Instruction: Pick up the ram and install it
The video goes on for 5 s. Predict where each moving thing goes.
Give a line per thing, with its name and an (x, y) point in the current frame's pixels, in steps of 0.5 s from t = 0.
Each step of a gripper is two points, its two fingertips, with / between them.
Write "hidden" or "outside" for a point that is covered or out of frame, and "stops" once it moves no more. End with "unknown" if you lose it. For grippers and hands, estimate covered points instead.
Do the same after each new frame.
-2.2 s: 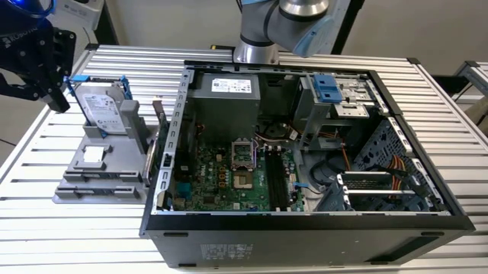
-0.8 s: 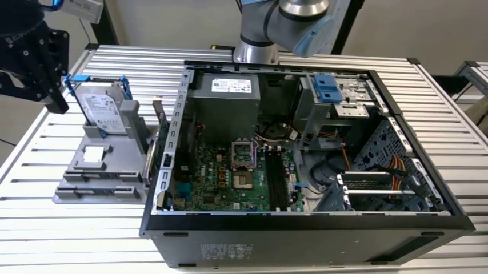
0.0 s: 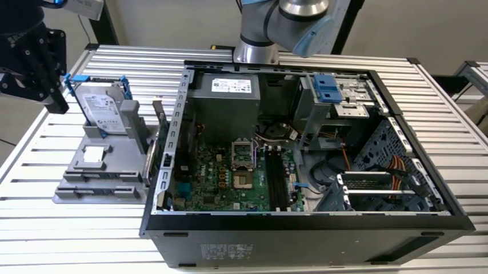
gripper: (59, 110)/(59, 110) (59, 110)/(59, 110) (59, 110)/(59, 110) (59, 110)/(59, 110) (59, 110)/(59, 110) (59, 110)/(59, 110) (66, 84)/(41, 126) stops

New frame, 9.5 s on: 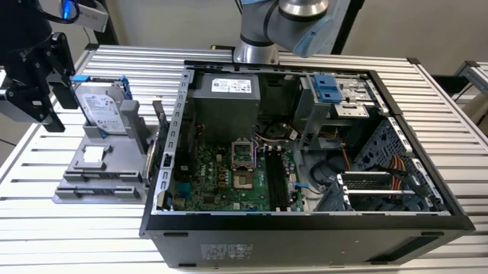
gripper: (72, 93)/(47, 135) (72, 94)/(47, 136) (73, 96)/(48, 137) (74, 97)/(49, 139) (74, 99)/(50, 140) (75, 100)/(51, 141) (75, 101)/(51, 143) (76, 103)/(52, 144) stops

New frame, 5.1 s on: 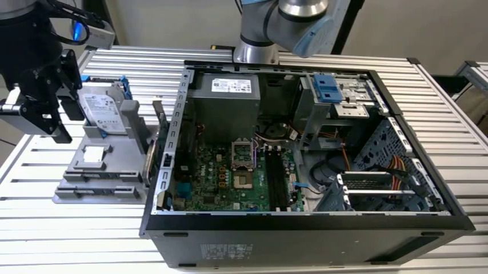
gripper: (78, 106)/(55, 146) (79, 107)/(56, 147) (80, 108)/(57, 148) (81, 108)/(58, 148) (81, 110)/(58, 149) (82, 111)/(59, 150) (83, 112)/(60, 152) (84, 114)/(61, 153) (84, 115)/(62, 154) stops

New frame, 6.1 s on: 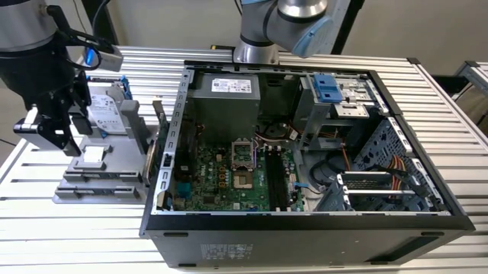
gripper: (87, 121)/(65, 160) (88, 123)/(66, 162) (88, 124)/(67, 163) (88, 126)/(67, 165) (88, 129)/(67, 168) (88, 131)/(67, 171) (89, 133)/(68, 173) (89, 134)/(68, 174) (90, 136)/(69, 176) stops

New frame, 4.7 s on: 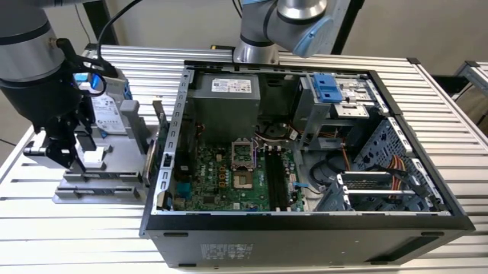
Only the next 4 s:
gripper: (91, 138)/(70, 178) (92, 139)/(71, 179) (92, 140)/(72, 180) (92, 142)/(72, 182) (93, 143)/(73, 183) (93, 145)/(74, 185) (94, 146)/(74, 186) (94, 147)/(74, 187) (93, 150)/(73, 190)

